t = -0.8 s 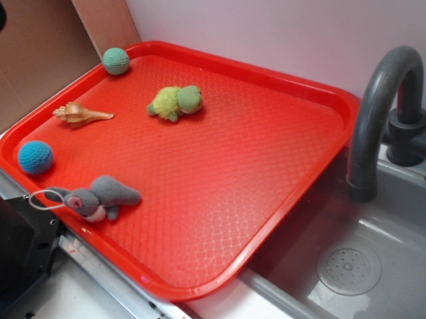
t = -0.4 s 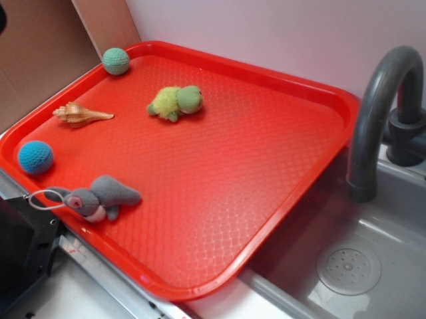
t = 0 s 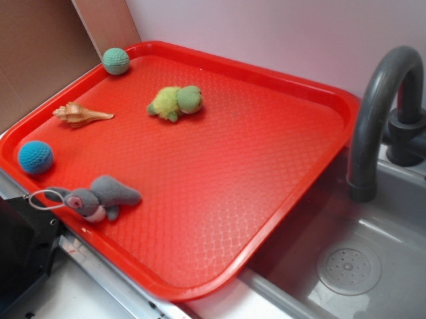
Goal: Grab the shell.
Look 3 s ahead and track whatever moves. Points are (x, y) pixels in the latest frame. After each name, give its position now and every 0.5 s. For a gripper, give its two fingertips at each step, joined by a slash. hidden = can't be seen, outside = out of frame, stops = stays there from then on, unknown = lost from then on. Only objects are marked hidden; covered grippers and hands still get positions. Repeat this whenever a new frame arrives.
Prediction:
orange spiral seashell: (80, 115) (80, 115) (80, 115) (80, 115) (80, 115) (81, 115) (82, 90)
robot's right gripper: outside (34, 26)/(23, 55) (72, 61)/(59, 87) (83, 87)/(67, 111) (87, 106)/(71, 132) (87, 118)/(75, 140) (88, 96)/(84, 117)

